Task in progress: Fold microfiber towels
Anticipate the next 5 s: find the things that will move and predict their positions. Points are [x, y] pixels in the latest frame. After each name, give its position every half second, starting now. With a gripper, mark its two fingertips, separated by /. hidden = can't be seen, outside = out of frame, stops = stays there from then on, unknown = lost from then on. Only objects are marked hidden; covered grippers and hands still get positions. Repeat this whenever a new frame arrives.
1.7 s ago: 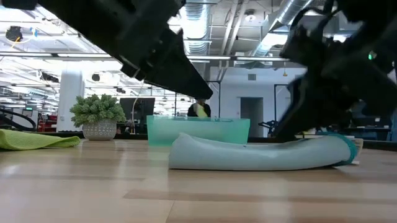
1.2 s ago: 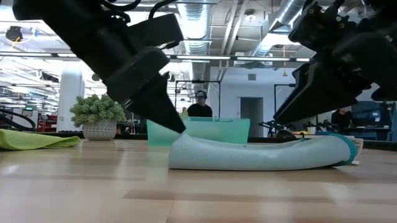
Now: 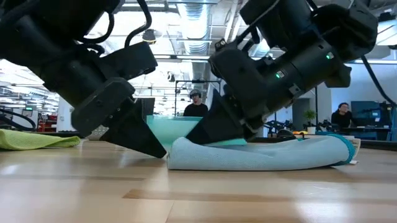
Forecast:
light blue towel with teal trim: [262, 154] [262, 154] [262, 154] [262, 154] [265, 155] [268, 154] [223, 107] [224, 80] [201, 121] [187, 126] [194, 127]
robot's left gripper: [162, 152]/[165, 156] [168, 146]/[171, 150] [171, 132]/[175, 135] [159, 153]/[158, 158] [175, 161]/[176, 167] [144, 123]/[143, 128] [99, 24]/[96, 23] outside [110, 10]/[112, 12] [115, 28]/[116, 29] [113, 43]/[114, 45]
robot's right gripper: [183, 144]/[184, 145] [176, 137]/[177, 137] [175, 116]/[176, 116] [213, 96]/[205, 101] [189, 174]/[185, 157] [189, 165]/[189, 163] [175, 63]/[175, 63] [205, 52]/[205, 52] [166, 101]/[166, 101] [154, 110]/[155, 110] [181, 86]/[181, 86]

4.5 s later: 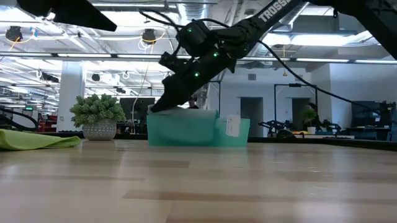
light blue towel with teal trim: [186, 126] [193, 127] [189, 129] [182, 130] stops
robot's left gripper: [115, 27]/[116, 29] [113, 42]/[114, 44] [113, 44]/[113, 47] [112, 47]/[112, 49] [112, 48]/[112, 50] [111, 48]/[111, 50] [107, 74]/[109, 77] [106, 84]/[109, 87] stops
robot's right gripper: [152, 111]/[153, 111] [183, 83]/[184, 83] [157, 128]/[157, 127] [145, 115]/[145, 115] [148, 120]/[148, 120] [150, 107]/[151, 110] [149, 109]/[149, 109] [142, 129]/[143, 130] [173, 113]/[173, 113] [183, 119]/[183, 119] [199, 77]/[200, 77]

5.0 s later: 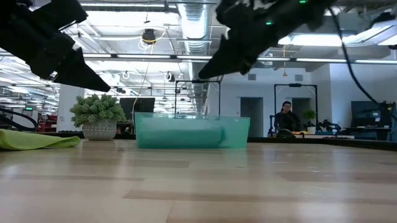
yellow microfiber towel: hidden hidden hidden hidden hidden [388, 108] [340, 130] [292, 152] [290, 152] [278, 145] [265, 143]
robot's left gripper: [107, 87]/[109, 89] [118, 76]/[115, 77] [125, 66]/[125, 68] [125, 67]/[125, 69] [125, 68]/[125, 69] [127, 69]/[127, 70] [133, 61]/[133, 62] [145, 76]/[144, 79] [184, 142]/[179, 147] [187, 173]/[185, 179] [170, 143]/[165, 147]
robot's right gripper: [199, 77]/[200, 77] [199, 103]/[199, 103] [236, 58]/[235, 60] outside outside outside [248, 102]/[247, 102] [239, 119]/[229, 123] [228, 162]/[225, 160] [239, 107]/[237, 108] [228, 100]/[222, 106]

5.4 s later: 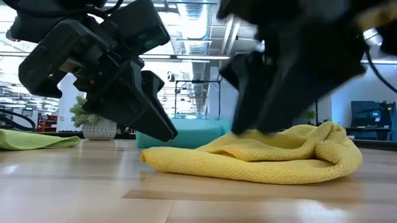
yellow microfiber towel: [265, 155] [267, 154] [259, 140] [245, 130] [212, 103] [180, 77] [204, 89] [242, 111] [254, 71] [202, 131] [181, 128]
robot's left gripper: [175, 138]/[170, 141] [185, 126]/[180, 128] [196, 95]/[191, 98] [199, 96]/[190, 101] [192, 98]/[192, 100] outside outside [208, 8]/[208, 8] outside [167, 58]/[168, 60] [138, 49]/[143, 58]
robot's right gripper: [267, 129]/[237, 131] [230, 151]/[229, 151] [213, 89]/[212, 89] [190, 66]/[189, 66] [190, 65]/[190, 64] [289, 52]/[280, 54] [330, 55]/[318, 53] [306, 63]/[298, 61] [342, 9]/[316, 17] [281, 90]/[269, 93] [286, 114]/[274, 114]

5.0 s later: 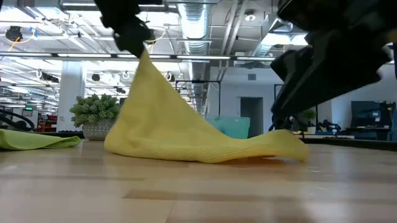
yellow microfiber towel: [181, 128] [179, 133] [177, 137] [182, 137] [214, 119] [222, 114] [230, 108] [239, 102] [239, 100] [219, 76] [199, 51]
robot's left gripper: [138, 49]/[143, 58] [126, 52]/[131, 63] [118, 45]/[124, 62] [144, 36]/[138, 48] [200, 35]/[189, 46] [257, 24]/[276, 36] [238, 37]/[253, 63] [234, 46]/[246, 71] [215, 70]/[219, 80] outside outside
robot's right gripper: [286, 114]/[274, 114] [273, 165]/[260, 156] [245, 144]/[236, 134] [244, 169]/[237, 162] [250, 46]/[250, 46] [254, 28]/[254, 29] [262, 30]/[262, 30] [284, 27]/[283, 28] [286, 26]/[286, 26] outside outside

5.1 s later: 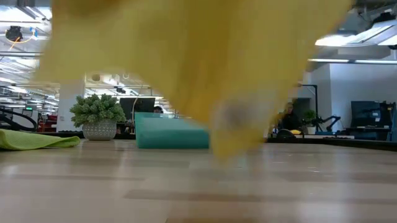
yellow microfiber towel: [195, 46] [208, 90] [220, 133] [221, 142] [220, 143] [220, 143] [220, 143] [218, 143] [218, 129] [216, 127] [214, 127]
robot's left gripper: outside [196, 58]/[193, 63] [177, 83]/[182, 90] [195, 115]/[210, 106] [216, 110]/[229, 102] [208, 127]/[229, 114] [215, 128]/[229, 118] [220, 115]/[221, 115] [204, 54]/[204, 54] [195, 49]/[195, 49] [195, 49]/[195, 49]
robot's right gripper: outside [278, 70]/[278, 71] [266, 126]/[266, 126] [280, 91]/[282, 92] [292, 86]/[292, 86] [287, 76]/[287, 78] [287, 76]/[287, 77] [290, 79]/[289, 80] [319, 107]/[318, 107] [336, 141]/[338, 137] [313, 152]/[314, 150]

